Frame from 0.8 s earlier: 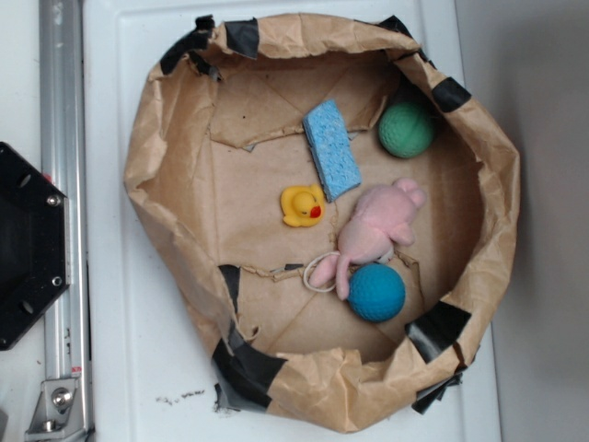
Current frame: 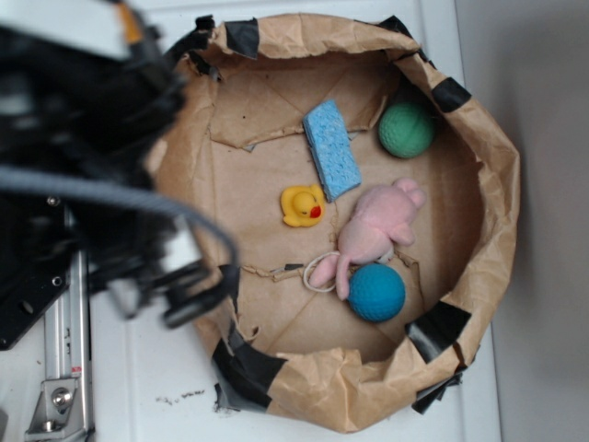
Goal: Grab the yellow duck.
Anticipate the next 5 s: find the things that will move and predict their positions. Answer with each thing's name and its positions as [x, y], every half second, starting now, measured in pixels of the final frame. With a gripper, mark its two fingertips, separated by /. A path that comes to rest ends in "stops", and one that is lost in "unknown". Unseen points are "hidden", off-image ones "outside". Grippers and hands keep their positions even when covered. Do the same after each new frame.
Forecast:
yellow rubber duck: [303, 205] [303, 205] hidden hidden [303, 205] [301, 207] [255, 225] [252, 226] [249, 227] [245, 229] [250, 223]
pink plush bunny: [374, 229] [374, 229] [374, 229] [374, 229] [374, 229] [374, 229] [362, 236] [363, 230] stops
blue dimpled ball: [376, 292] [376, 292] [376, 292] [376, 292] [376, 292] [376, 292] [370, 304] [393, 297] [395, 292] [396, 287] [397, 286]
light blue sponge: [331, 150] [331, 150] [331, 150] [331, 150] [331, 150] hidden hidden [341, 137] [341, 137] [341, 137] hidden
black robot gripper: [184, 287]/[158, 152] [262, 252]/[235, 143] [315, 230]/[293, 134] [317, 230]/[294, 134] [322, 222]/[292, 132] [343, 228]/[314, 138] [322, 264]/[290, 170] [306, 278]/[277, 181] [294, 286]/[267, 188] [283, 295]/[258, 195] [287, 291]/[261, 192]

